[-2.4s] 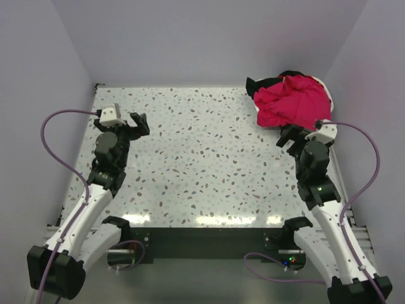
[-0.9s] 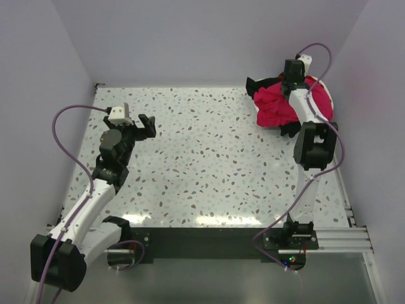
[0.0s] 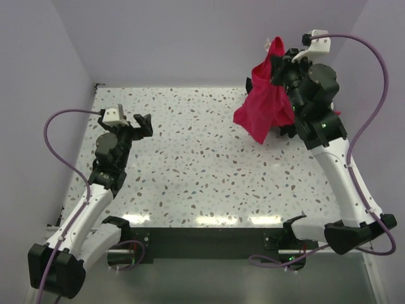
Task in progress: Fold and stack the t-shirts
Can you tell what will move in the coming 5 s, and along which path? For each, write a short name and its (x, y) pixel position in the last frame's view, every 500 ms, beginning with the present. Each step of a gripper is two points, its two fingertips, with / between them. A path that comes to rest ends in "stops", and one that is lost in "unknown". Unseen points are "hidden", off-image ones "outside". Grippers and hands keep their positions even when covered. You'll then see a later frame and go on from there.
crimson t-shirt: (274, 103) (219, 120) (213, 144) (217, 155) (219, 155) (219, 155) (219, 155) (219, 154) (220, 153) (220, 153) (211, 149)
robot's left gripper: (126, 116)/(149, 114) (118, 117)/(142, 114) (118, 120)/(141, 116) (133, 129)/(155, 127) (156, 147)/(174, 147) (149, 166)/(165, 163) (150, 171)/(166, 169) (154, 173)/(166, 171) (160, 176)/(167, 176) (165, 177)/(165, 177) (153, 144)/(153, 144)
robot's right gripper: (273, 56)/(274, 56) (212, 56)/(212, 56) (232, 90)/(232, 90) (240, 130)/(257, 132) (208, 162)/(220, 159) (200, 163)/(210, 160) (202, 158)/(210, 156) (210, 155)/(210, 155) (216, 150)/(216, 150) (218, 149)/(218, 149) (238, 127)/(238, 127)

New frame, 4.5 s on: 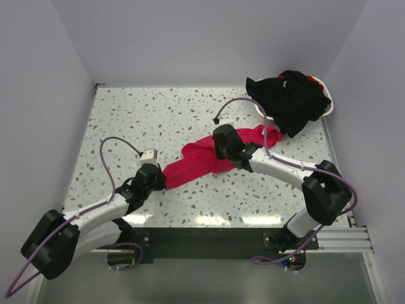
crimson t-shirt: (220, 153) (211, 149) (211, 147) (213, 144) (222, 121) (242, 121) (223, 130) (193, 133) stops
robot's left gripper: (165, 177)/(165, 177) (153, 144)/(153, 144) (105, 116)/(105, 116) (109, 108)/(109, 108) (106, 109)/(106, 109) (97, 108)/(97, 108) (136, 117)/(136, 117) (141, 121)/(141, 121) (136, 118)/(136, 118) stops
robot's right gripper: (218, 149)/(218, 149) (238, 127)/(238, 127) (283, 103)/(283, 103) (289, 85)/(289, 85) (310, 61)/(310, 61) (344, 23)/(344, 23) (233, 59)/(253, 57) (210, 132)/(227, 128) (201, 180)/(212, 176) (206, 190)/(214, 187) (204, 190)/(208, 189)

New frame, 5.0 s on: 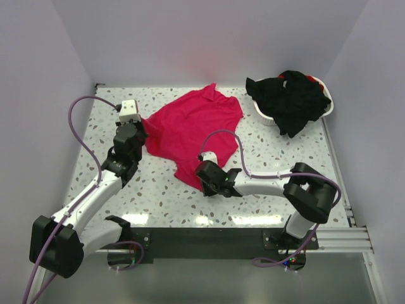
crimson t-shirt: (193, 133) (192, 131) (192, 119) (208, 131) (204, 130) (194, 107) (198, 111) (183, 151) (173, 168) stops
robot's left gripper: (137, 118)/(137, 118) (133, 118)/(133, 118) (119, 100)/(119, 100) (90, 74)/(90, 74) (134, 69)/(134, 69) (97, 63)/(97, 63) (62, 62)/(62, 62) (116, 71)/(121, 70) (113, 95)/(135, 90) (119, 121)/(139, 117) (128, 134)/(147, 130)
robot's right gripper: (204, 190)/(208, 189) (216, 174)/(216, 174) (254, 106)/(254, 106) (304, 54)/(304, 54) (256, 45)/(256, 45) (284, 46)/(284, 46) (336, 36)/(336, 36) (234, 44)/(237, 43) (219, 102)/(238, 101) (199, 142)/(216, 139) (204, 146)/(222, 144)

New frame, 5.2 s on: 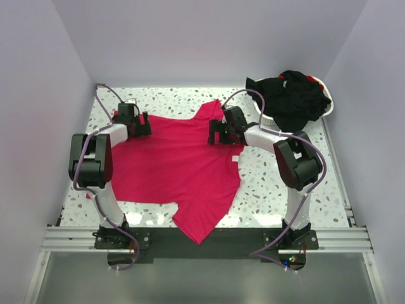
crimson t-shirt: (175, 165) (186, 157) (192, 149) stops
robot's left gripper: (130, 135)/(148, 132) (138, 128)/(156, 125) (145, 116)/(163, 113) (114, 123)/(135, 116) (105, 164)/(119, 153) (104, 171)/(112, 163) (109, 174)/(114, 169) (108, 178)/(114, 172) (109, 176)/(111, 174) (113, 172)/(113, 172) (113, 167)/(113, 167)
robot's right gripper: (209, 142)/(227, 142) (220, 132)/(238, 134) (226, 127)/(244, 128) (227, 128)/(245, 129) (235, 125)/(251, 127) (240, 124)/(255, 129) (243, 122)/(257, 127) (244, 122)/(258, 128) (245, 122)/(259, 128) (244, 122)/(257, 128) (214, 148)/(229, 146)

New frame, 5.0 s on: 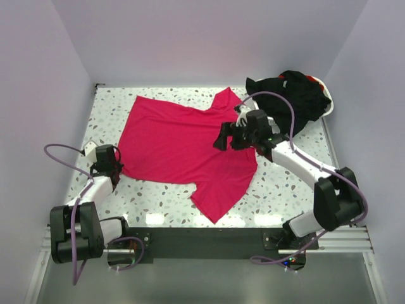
crimson t-shirt: (192, 149) (192, 149) (192, 149) (192, 149) (192, 150) (192, 150) (192, 145) (192, 141) (192, 137) stops
robot's left gripper: (113, 167)/(113, 167) (113, 164)/(113, 164) (112, 162)/(112, 162) (112, 161)/(112, 161) (109, 160)/(109, 160) (106, 163)/(106, 163) (115, 160)/(115, 160) (117, 145)/(117, 145) (121, 131)/(121, 131) (122, 124)/(122, 124) (115, 127)/(131, 116)
robot's right gripper: (214, 145)/(230, 143) (211, 194)/(224, 189) (209, 220)/(222, 214) (213, 219)/(220, 216) (219, 222)/(219, 222) (225, 224)/(225, 224) (228, 192)/(228, 192) (229, 159)/(229, 159) (237, 139)/(237, 139) (236, 133)/(236, 133) (227, 123)/(245, 121)

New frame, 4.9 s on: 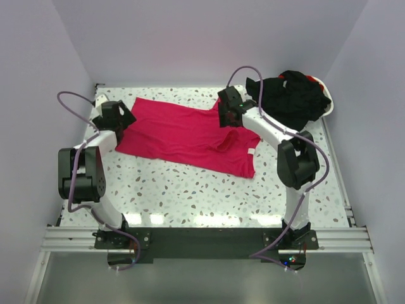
robot's left gripper: (113, 128)/(129, 117) (135, 123)/(153, 117) (139, 125)/(156, 118) (139, 124)/(156, 118) (138, 125)/(155, 118) (132, 129)/(150, 122) (128, 133)/(145, 125) (128, 134)/(145, 126) (125, 137)/(142, 129) stops
robot's right gripper: (227, 124)/(245, 122) (216, 150)/(233, 148) (209, 152)/(225, 150) (199, 135)/(215, 132) (211, 139)/(228, 136) (238, 167)/(254, 166) (244, 172)/(254, 171) (250, 174)/(252, 174) (253, 173)/(254, 173) (258, 175)/(259, 175) (258, 175)/(259, 175)

